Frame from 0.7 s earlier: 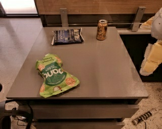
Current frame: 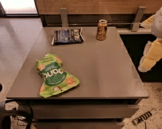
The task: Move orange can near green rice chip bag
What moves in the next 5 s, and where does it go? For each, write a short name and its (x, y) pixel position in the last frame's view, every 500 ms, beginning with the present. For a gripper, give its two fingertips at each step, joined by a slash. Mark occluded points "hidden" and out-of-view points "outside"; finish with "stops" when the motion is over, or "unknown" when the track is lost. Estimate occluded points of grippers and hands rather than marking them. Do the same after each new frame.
robot gripper: (141, 70)/(141, 25) (132, 65)/(145, 28) (121, 51)/(143, 23) (111, 35)/(138, 15) (108, 31)/(137, 12) (104, 32)/(131, 15) (98, 34)/(121, 20) (94, 35)/(115, 23) (92, 35)/(112, 24) (91, 34)/(108, 25) (90, 33)/(105, 25)

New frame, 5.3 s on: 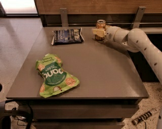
orange soda can: (100, 30) (100, 30) (100, 29) (102, 26) (103, 25) (104, 24) (102, 31) (97, 41) (93, 51) (93, 60) (94, 62)
robot gripper: (92, 30)/(98, 25) (93, 30)/(98, 26) (93, 29)/(98, 24) (95, 27)/(99, 22) (95, 25)/(100, 20) (96, 25)/(101, 19) (92, 32)/(98, 25) (88, 43)/(93, 34) (84, 54)/(89, 45) (85, 63)/(89, 53) (85, 65)/(90, 55)

